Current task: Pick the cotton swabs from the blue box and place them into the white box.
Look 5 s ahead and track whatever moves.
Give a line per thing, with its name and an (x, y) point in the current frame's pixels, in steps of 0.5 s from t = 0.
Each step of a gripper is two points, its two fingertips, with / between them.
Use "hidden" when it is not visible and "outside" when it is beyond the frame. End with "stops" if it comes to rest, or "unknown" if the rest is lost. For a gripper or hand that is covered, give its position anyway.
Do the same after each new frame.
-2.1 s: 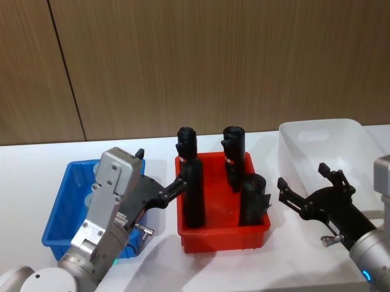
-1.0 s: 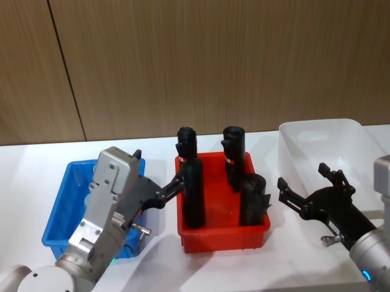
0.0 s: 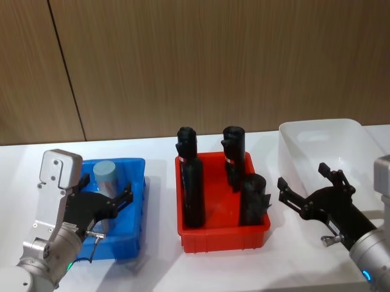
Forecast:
cotton swab jar with blue lid: (99, 212) (99, 212) (99, 212) (99, 212) (99, 212) (99, 212) (100, 211) (100, 210) (106, 205) (119, 192) (132, 179)
robot's left gripper: (87, 181)/(126, 189) (90, 182)/(128, 190) (86, 181)/(124, 189) (77, 191)/(115, 197) (75, 197)/(112, 203) (75, 199)/(110, 204) (79, 201)/(113, 206) (88, 202)/(113, 205) (90, 192)/(113, 196) (99, 171)/(122, 179) (119, 161)/(141, 173)

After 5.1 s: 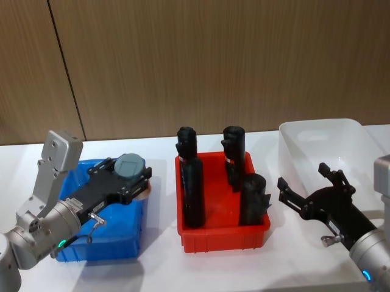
cotton swab jar with blue lid: (134, 176) (160, 182) (187, 190) (206, 205) (210, 212) (208, 211) (206, 209) stops
robot's left gripper: (125, 161)/(146, 174) (152, 164)/(171, 180) (184, 170)/(199, 189) (207, 184)/(219, 205) (213, 195)/(225, 217) (208, 190)/(220, 213) (205, 188)/(218, 211) stops
robot's right gripper: (280, 180)/(319, 165) (280, 180)/(319, 165) (280, 180)/(319, 165) (280, 180)/(319, 165) (280, 180)/(319, 165) (280, 180)/(319, 165) (277, 182)/(315, 166) (268, 195)/(302, 173) (263, 211)/(289, 182) (255, 214)/(277, 181) (242, 221)/(260, 185)

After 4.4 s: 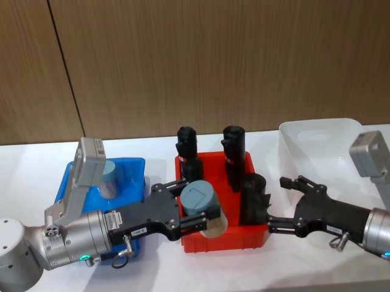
cotton swab jar with blue lid: (204, 209) (204, 209) (204, 209) (204, 209) (204, 209) (204, 209) (204, 209) (204, 208) (203, 207) (206, 206) (222, 199)
robot's right gripper: (258, 214)/(280, 182) (244, 218)/(263, 183) (238, 228)/(253, 190) (228, 230)/(243, 191) (214, 236)/(228, 196) (206, 238)/(218, 197) (199, 239)/(212, 199) (196, 233)/(206, 202) (195, 230)/(203, 205) (195, 230)/(203, 204) (209, 223)/(219, 199)

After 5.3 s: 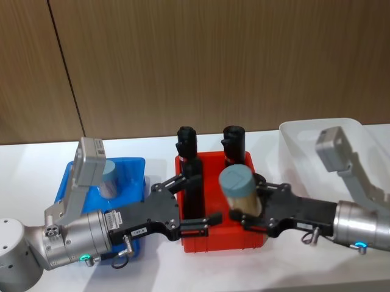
cotton swab jar with blue lid: (241, 192) (277, 170) (305, 147) (317, 161) (315, 171) (309, 176) stops
robot's left gripper: (200, 182)/(219, 217) (200, 182)/(219, 217) (200, 182)/(219, 217) (200, 182)/(219, 217) (200, 182)/(219, 217) (198, 179)/(219, 213) (190, 174)/(217, 204) (180, 169)/(211, 195) (166, 164)/(201, 187) (151, 158)/(189, 178) (141, 155)/(181, 174)
robot's right gripper: (229, 213)/(239, 191) (262, 190)/(276, 171) (290, 163)/(307, 149) (310, 151)/(329, 141) (312, 150)/(341, 136) (307, 152)/(338, 138) (294, 163)/(326, 148) (285, 172)/(319, 157) (280, 178)/(318, 163) stops

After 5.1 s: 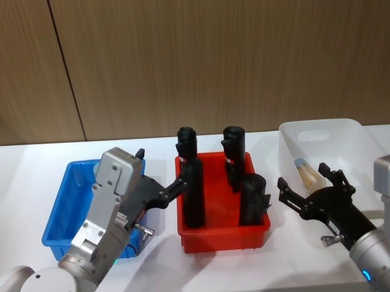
black garbage bag roll: (252, 202) (252, 202) (252, 202) (252, 202) (252, 202) (251, 202) (251, 201) (251, 189) (275, 146) (313, 118) (332, 129)
robot's right gripper: (280, 180)/(319, 165) (278, 183)/(316, 168) (265, 192)/(301, 176) (251, 194)/(283, 176) (240, 196)/(270, 177) (235, 198)/(261, 181) (238, 193)/(253, 183) (239, 177)/(254, 167) (266, 125)/(283, 116) (307, 96)/(327, 88) (324, 111)/(342, 104)

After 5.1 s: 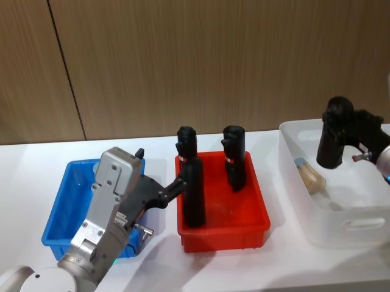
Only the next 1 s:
black garbage bag roll: (335, 133) (338, 172) (341, 177)
robot's right gripper: (325, 114)/(343, 108) (326, 130)/(352, 122) (325, 131)/(360, 121)

